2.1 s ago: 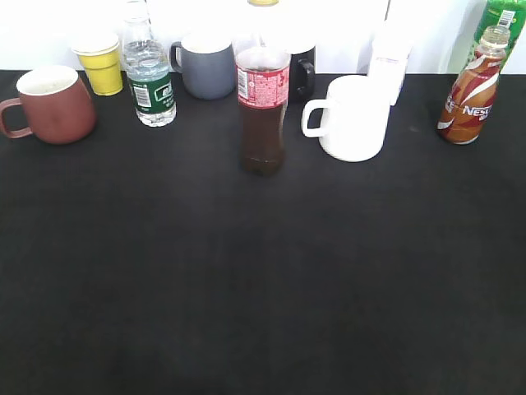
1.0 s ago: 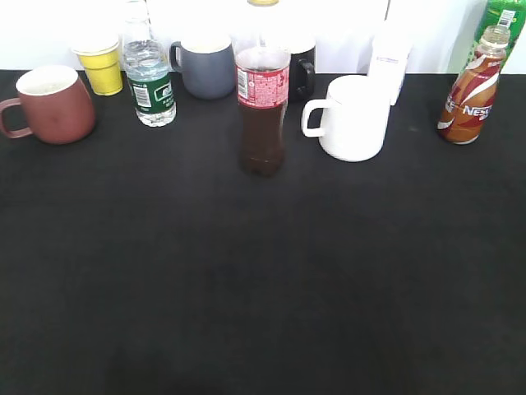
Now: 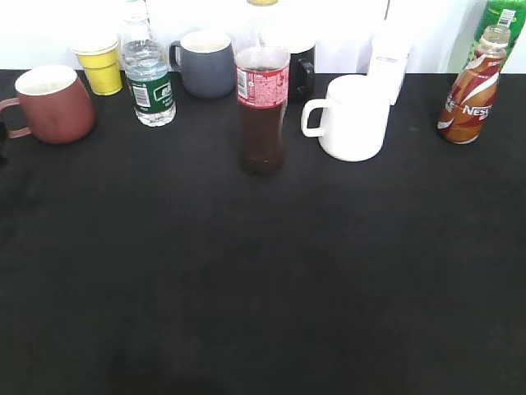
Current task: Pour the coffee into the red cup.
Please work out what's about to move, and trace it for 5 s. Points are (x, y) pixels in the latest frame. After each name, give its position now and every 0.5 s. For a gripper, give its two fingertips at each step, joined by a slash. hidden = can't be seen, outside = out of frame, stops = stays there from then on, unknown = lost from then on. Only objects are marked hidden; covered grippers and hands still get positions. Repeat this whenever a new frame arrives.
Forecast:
red mug: (53, 105) (55, 104) (56, 102) (53, 93) (44, 90) (60, 119) (96, 142) stops
Nescafe coffee bottle: (473, 90) (473, 90) (473, 90) (473, 90) (473, 90) (473, 90) (473, 90) (473, 90) (474, 89) (484, 74) (510, 33)
robot's left gripper: outside/(2, 130) outside/(6, 130) outside/(22, 114) (26, 112)/(31, 112) outside (42, 93)/(46, 95) (66, 104)/(70, 106) stops
robot's right gripper: outside outside outside outside outside outside outside (495, 106)/outside (452, 116)/(498, 116) (444, 103)/(479, 103) (472, 43)/(512, 40)

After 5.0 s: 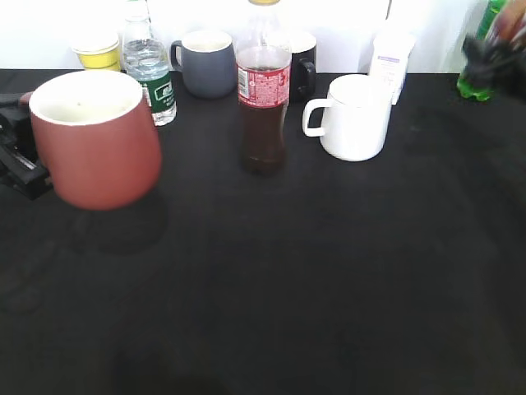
red mug: (95, 139) (106, 160) (153, 219) (173, 226) (178, 222) stops
Nescafe coffee bottle: (510, 33) (318, 34) (265, 54) (252, 72) (248, 78) stops
robot's left gripper: (67, 100)/(71, 103) (87, 109)/(91, 112) (148, 154)/(151, 158) (171, 165)/(173, 169) (172, 160)/(175, 164) stops
robot's right gripper: (472, 43)/(512, 40) (263, 74)/(303, 51) (237, 101)/(266, 52) (242, 106)/(261, 47) (253, 96)/(261, 35) (253, 81)/(256, 19) (256, 78)/(259, 16) (256, 77)/(258, 15) (256, 75)/(258, 13) (256, 73)/(257, 11) (256, 69)/(256, 7)

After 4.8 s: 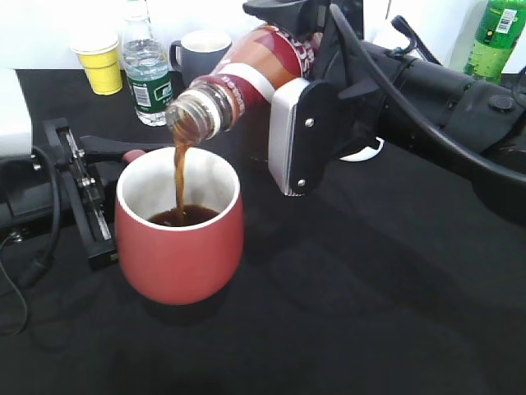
red mug: (178, 225) (178, 225) (179, 226) (179, 227) (180, 228) (180, 229) (178, 214) (165, 167) (114, 125) (46, 94) (44, 97)
Nescafe coffee bottle: (247, 77) (247, 76) (247, 72) (246, 69) (246, 68) (246, 68) (249, 58) (273, 36) (287, 26) stops
robot's left gripper: (173, 157)/(176, 162) (174, 157)/(176, 162) (174, 158)/(176, 162) (174, 158)/(176, 163) (173, 159)/(176, 164) (173, 159)/(177, 164) (169, 150)/(172, 155) (152, 123)/(156, 127) (13, 74)/(19, 75) outside (10, 91)/(15, 91)
robot's right gripper: (256, 71)/(257, 9) (256, 69)/(256, 7) (254, 58)/outside (254, 58)/outside (254, 57)/outside (254, 57)/outside (252, 58)/outside (237, 61)/(279, 31) (236, 72)/(277, 48) stops

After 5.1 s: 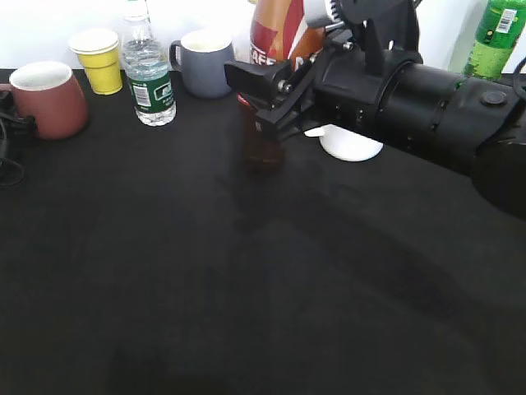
Nescafe coffee bottle: (286, 26) (287, 26) (304, 18) (356, 10) (514, 11) (473, 63) (461, 83) stops
robot's left gripper: (11, 90)/(17, 91) (1, 98)/(19, 99) outside/(9, 122) (50, 95)/(73, 102) (74, 98)/(96, 106) (80, 100)/(102, 110) (80, 100)/(102, 110) (77, 111)/(99, 120) outside outside outside
robot's right gripper: (236, 72)/(277, 48) (236, 72)/(277, 48) (236, 72)/(277, 48) (303, 38)/(348, 18) (486, 23)/outside (435, 91)/(471, 90) (429, 100)/(469, 98) (448, 112)/(491, 110) (516, 143)/outside outside outside

